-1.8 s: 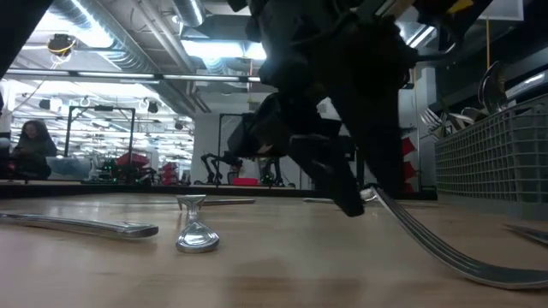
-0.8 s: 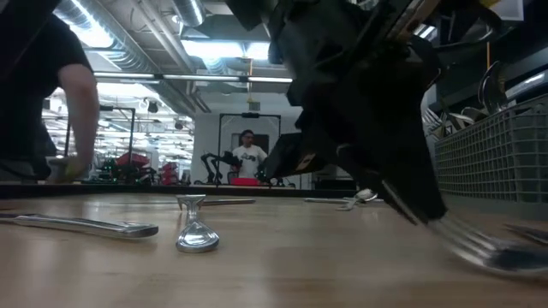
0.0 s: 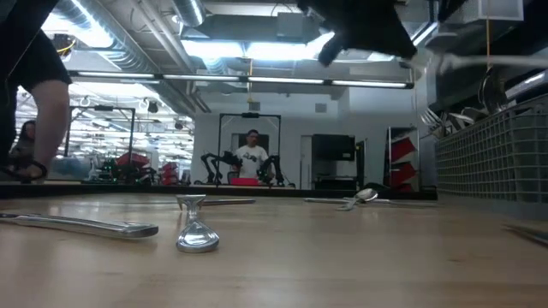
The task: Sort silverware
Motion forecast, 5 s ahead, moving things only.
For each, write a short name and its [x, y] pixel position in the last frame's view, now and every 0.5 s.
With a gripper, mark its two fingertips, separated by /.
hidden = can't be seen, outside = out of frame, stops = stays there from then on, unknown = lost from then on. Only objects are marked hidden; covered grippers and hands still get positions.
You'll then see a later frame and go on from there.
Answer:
silver fork: [486, 62] [406, 28] [426, 84] [433, 103] [432, 101] [437, 99] [437, 99] [438, 98] [438, 98] [437, 97] [430, 99]
robot's left gripper: [413, 55]/[413, 55] [392, 21]/[392, 21] [388, 52]/[388, 52] [395, 72]/[395, 72] [396, 71]/[396, 71] [401, 70]/[401, 70] [401, 69]/[401, 69] [401, 69]/[401, 69] [401, 69]/[401, 69] [401, 65]/[401, 65] [394, 65]/[394, 65]
robot's right gripper: [453, 15]/[444, 25] outside outside [416, 2]/[420, 7] [436, 37]/[445, 40] [444, 65]/[456, 66] [479, 85]/[493, 85] [496, 100]/[512, 98] [506, 113]/[522, 111] [505, 126]/[507, 125] [501, 126]/[503, 126]

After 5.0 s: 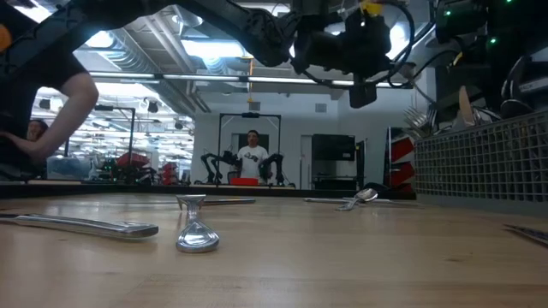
silver fork: [430, 99] [426, 108] [420, 112] [423, 113] [422, 119] [425, 135] [426, 141] stops
robot's left gripper: [394, 65]/[394, 65] [395, 77]/[395, 77] [396, 77]/[396, 77] [400, 81]/[400, 81] [403, 84]/[403, 85] [403, 78]/[403, 89] [396, 89]/[399, 98] [333, 143]/[333, 145] [245, 189]/[243, 188] [349, 160]/[357, 156] [356, 191]/[366, 190]
robot's right gripper: [501, 126]/[503, 126] [497, 127]/[501, 126] [485, 109]/[489, 109] [491, 116]/[494, 116] [495, 121]/[499, 122] [493, 121]/[501, 122] [499, 117]/[510, 118] [488, 79]/[497, 81] [480, 57]/[485, 61] [477, 51]/[482, 56] [477, 51]/[482, 56]

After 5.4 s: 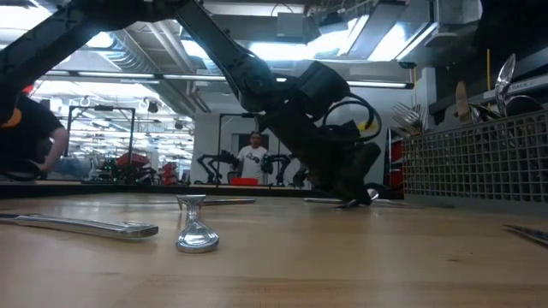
silver spoon: [360, 199] [364, 200] [390, 142] [396, 90] [391, 61] [389, 59] [387, 57] [386, 55] [388, 51] [394, 45] [415, 32]
robot's left gripper: [358, 210]/[367, 210] [364, 208]/[365, 208] [393, 152]/[394, 152] [431, 65]/[431, 64] [400, 50]/[401, 50] [394, 55]/[395, 55] [389, 59]/[390, 59] [389, 57]/[390, 57] [387, 57]/[388, 57] [386, 62]/[396, 61] [385, 100]/[395, 101]
robot's right gripper: [477, 51]/[482, 56] [477, 51]/[482, 56] [477, 47]/[480, 53] [469, 15]/[468, 28] [454, 13]/[456, 26] [428, 20]/[430, 32] [416, 26]/[418, 38] [404, 40]/[407, 51] [407, 49]/[407, 50] [421, 52]/[422, 53] [470, 53]/[470, 53]

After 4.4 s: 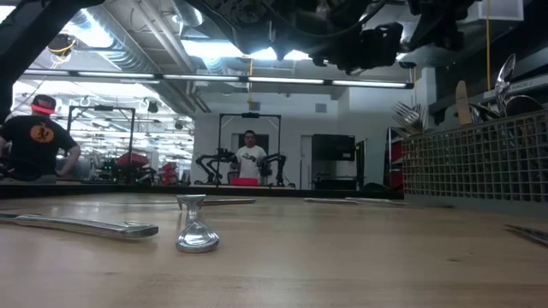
silver spoon: [390, 48] [411, 34] [432, 21] [453, 11] [470, 16] [477, 17] [481, 30] [470, 51] [436, 69] [415, 92] [421, 105]
robot's left gripper: [384, 60]/[392, 60] [392, 88]/[402, 89] [380, 111]/[389, 111] [408, 86]/[417, 84] [406, 89]/[415, 88] [406, 89]/[415, 87] outside outside [398, 34]/[407, 26] [390, 68]/[398, 62] [397, 76]/[405, 70]
robot's right gripper: [413, 50]/[413, 51] [461, 55]/[461, 55] [493, 4]/[493, 5] outside outside outside outside [475, 37]/[474, 38] [434, 59]/[433, 59] [407, 75]/[406, 76] [415, 87]/[414, 87]

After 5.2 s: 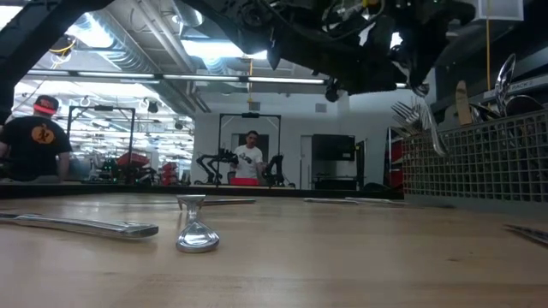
silver spoon: [426, 108] [412, 104] [406, 101] [398, 105] [397, 106] [401, 105] [415, 80] [454, 43] [509, 28] [529, 32] [520, 47]
robot's left gripper: [398, 86]/[407, 79] [397, 83]/[406, 76] [398, 87]/[402, 85] [399, 87]/[399, 87] [400, 87]/[400, 87] [402, 81]/[402, 81] [411, 67]/[411, 67] outside outside outside outside
robot's right gripper: [419, 88]/[418, 89] [405, 82]/[404, 82] [401, 80]/[400, 80] [399, 79]/[395, 82] [397, 74]/[390, 79] outside/[370, 0] outside outside outside outside outside

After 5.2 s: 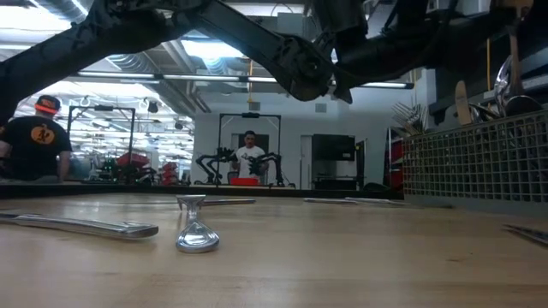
silver spoon: [515, 53] [507, 61] [502, 66] [498, 68] [498, 75] [507, 85] [506, 110] [503, 122] stops
robot's left gripper: [520, 5]/[521, 5] [513, 22]/[514, 22] [500, 31]/[501, 31] [500, 31]/[501, 31] [500, 34]/[501, 34] [498, 36]/[500, 37] [495, 41]/[505, 43] [492, 25]/[501, 22] [453, 56]/[458, 53] [296, 115]/[297, 112] [226, 121]/[228, 118]
robot's right gripper: outside outside outside [447, 6]/[435, 20] [454, 27]/[442, 39] [458, 35]/[446, 46] [458, 42]/[446, 52] [458, 12]/[445, 25] [460, 9]/[447, 22] [469, 15]/[453, 27] [473, 27]/[458, 38]

